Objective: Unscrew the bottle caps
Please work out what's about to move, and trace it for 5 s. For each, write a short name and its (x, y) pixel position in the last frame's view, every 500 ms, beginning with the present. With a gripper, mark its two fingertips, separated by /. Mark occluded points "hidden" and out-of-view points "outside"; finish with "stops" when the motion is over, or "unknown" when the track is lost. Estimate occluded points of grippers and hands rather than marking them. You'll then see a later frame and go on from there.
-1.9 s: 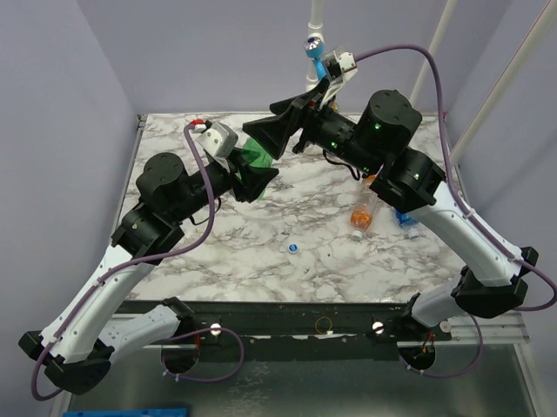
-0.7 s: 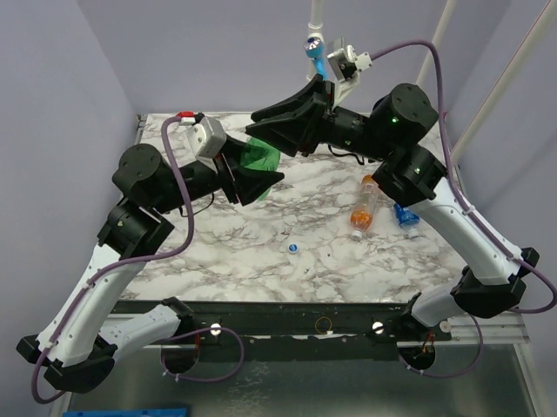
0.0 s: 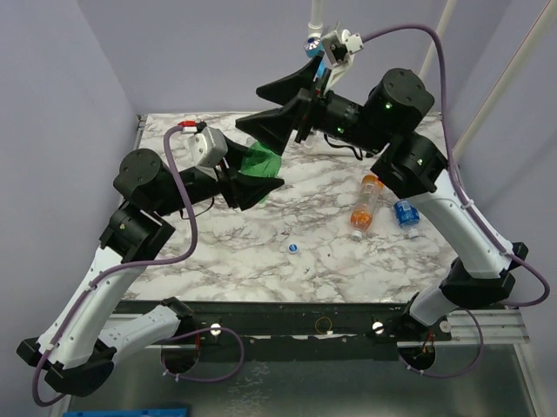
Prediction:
green plastic bottle: (260, 168) (249, 149) (251, 148) (263, 175) (271, 189) (255, 156) (252, 146) (252, 147) (265, 178) (270, 187) (258, 153)
robot's left gripper: (274, 156)/(283, 177) (255, 137)/(270, 154) (256, 138)/(272, 154) (288, 172)/(288, 196) (288, 186)/(287, 210) (260, 142)/(274, 161) (252, 134)/(268, 151) (257, 139)/(272, 154) (286, 180)/(287, 203) (289, 189)/(288, 212) (265, 136)/(280, 154)
robot's right gripper: (237, 122)/(255, 92) (237, 114)/(254, 101) (241, 115)/(249, 109) (259, 158)/(256, 143) (266, 175)/(252, 134) (245, 125)/(264, 104) (250, 114)/(265, 105) (249, 115)/(254, 111) (265, 164)/(260, 152) (273, 169)/(256, 128) (245, 110)/(263, 86)

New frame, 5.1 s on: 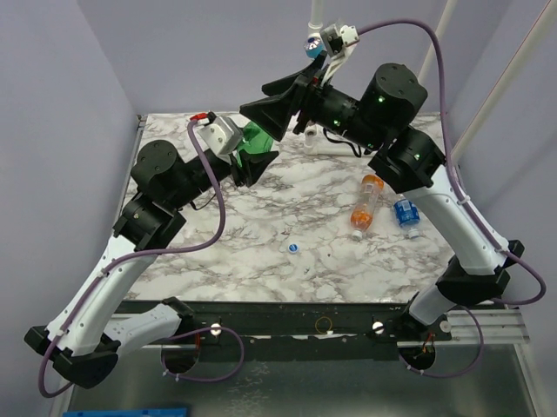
green plastic bottle: (255, 145) (252, 138) (252, 138) (266, 157) (274, 195) (265, 156) (253, 136) (255, 138) (267, 162) (273, 188) (260, 156)
robot's left gripper: (262, 132)/(277, 150) (257, 126)/(273, 142) (256, 127)/(273, 142) (284, 152)/(290, 173) (292, 193)/(288, 215) (276, 146)/(286, 167) (258, 125)/(274, 141) (258, 126)/(275, 141) (287, 165)/(290, 189) (292, 190)/(288, 213) (267, 135)/(281, 153)
robot's right gripper: (243, 105)/(262, 87) (243, 99)/(261, 88) (246, 96)/(252, 93) (257, 132)/(254, 121) (281, 183)/(265, 165) (264, 120)/(271, 83) (244, 98)/(262, 83) (246, 97)/(253, 91) (264, 152)/(256, 139) (283, 178)/(252, 140) (252, 106)/(264, 78)

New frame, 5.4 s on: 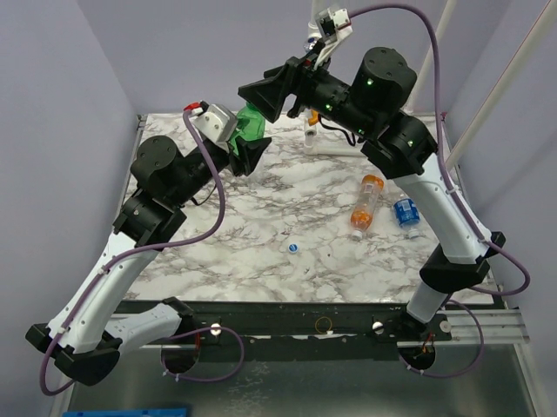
green plastic bottle: (249, 129) (248, 129) (254, 133) (271, 183) (271, 178) (255, 143) (249, 129) (256, 137) (269, 178) (269, 174) (253, 130)
robot's left gripper: (252, 122)/(270, 136) (251, 121)/(269, 135) (262, 129)/(278, 143) (291, 186)/(288, 209) (287, 174)/(288, 197) (257, 122)/(274, 136) (253, 122)/(271, 135) (258, 126)/(275, 139) (287, 174)/(287, 197) (284, 169)/(288, 191) (257, 126)/(274, 140)
robot's right gripper: (240, 89)/(263, 74) (240, 88)/(251, 82) (241, 96)/(246, 90) (277, 169)/(267, 158) (276, 139)/(264, 97) (244, 93)/(262, 69) (237, 93)/(249, 85) (240, 96)/(247, 90) (267, 159)/(257, 145) (263, 131)/(260, 89) (249, 88)/(272, 69)

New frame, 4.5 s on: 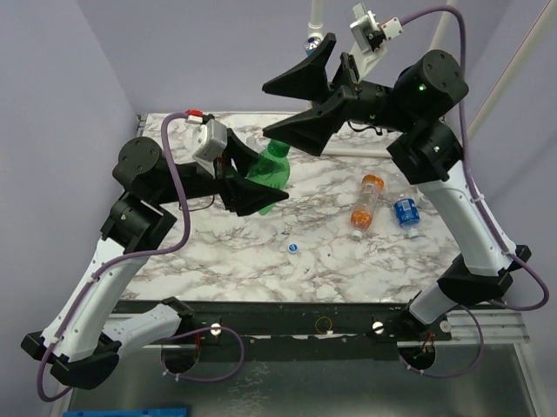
green plastic bottle: (269, 174) (252, 129) (249, 128) (248, 128) (262, 148) (273, 184) (257, 137) (247, 127) (251, 133) (265, 166) (264, 163)
robot's left gripper: (284, 168)/(288, 190) (257, 125)/(274, 140) (253, 123)/(270, 137) (253, 124)/(270, 137) (278, 148)/(287, 168) (290, 183)/(289, 205) (265, 133)/(279, 151) (250, 119)/(268, 132) (251, 120)/(269, 133) (281, 159)/(288, 180) (287, 180)/(288, 202)
robot's right gripper: (263, 129)/(261, 88) (249, 88)/(271, 69) (241, 85)/(257, 75) (243, 87)/(247, 85) (257, 121)/(256, 112) (282, 163)/(267, 141) (271, 86)/(285, 59) (239, 93)/(261, 80) (244, 92)/(252, 87) (262, 145)/(258, 133) (277, 165)/(257, 125)

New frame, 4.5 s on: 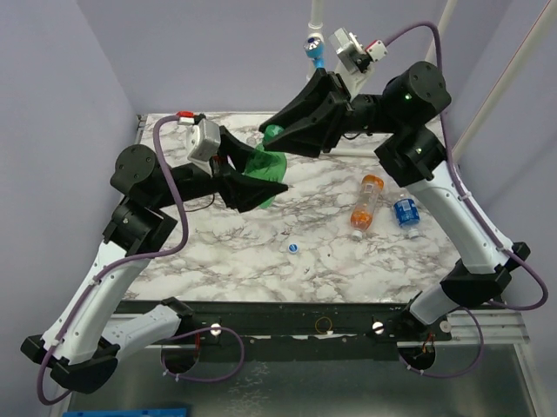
green plastic bottle: (265, 167) (264, 163) (263, 159) (263, 154) (280, 167) (289, 186) stops
robot's left gripper: (282, 160)/(288, 181) (287, 179)/(288, 202) (274, 156)/(285, 174) (264, 144)/(286, 170) (245, 166)/(271, 189) (235, 181)/(261, 203) (235, 182)/(261, 205) (237, 184)/(262, 206) (237, 182)/(262, 205) (237, 178)/(262, 202) (241, 179)/(265, 204)
robot's right gripper: (262, 146)/(258, 134) (276, 164)/(257, 123) (257, 133)/(265, 106) (257, 131)/(260, 125) (275, 143)/(281, 138) (282, 173)/(289, 169) (283, 169)/(291, 166) (280, 170)/(297, 164) (284, 158)/(310, 150) (335, 185)/(366, 191) (347, 211)/(375, 218)

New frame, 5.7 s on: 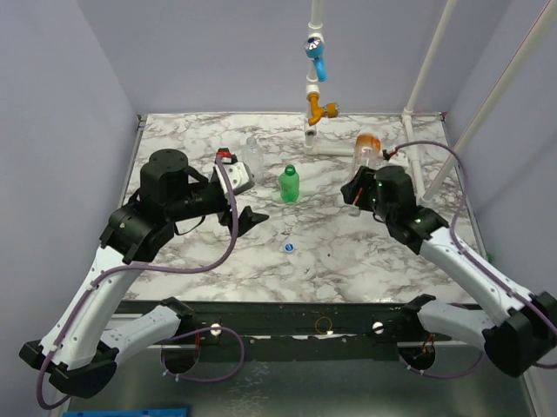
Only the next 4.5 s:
clear bottle with orange label: (362, 170) (307, 161) (259, 183) (245, 194) (242, 189) (248, 175) (251, 174) (253, 173) (254, 172) (264, 183)
robot's left gripper: (256, 178)/(270, 216) (258, 180)/(259, 213) (259, 183)/(258, 205) (258, 180)/(256, 201) (251, 183)/(251, 197) (244, 170)/(255, 188) (250, 169)/(263, 184) (252, 166)/(266, 179) (253, 163)/(266, 176) (278, 176)/(283, 193)
robot's right gripper: (344, 189)/(362, 192) (308, 191)/(317, 183) (265, 210)/(275, 201) (252, 220)/(263, 212) (244, 209)/(262, 193) (261, 132)/(289, 114) (253, 128)/(274, 116) (250, 131)/(264, 123) (253, 125)/(260, 121) (247, 142)/(248, 132)

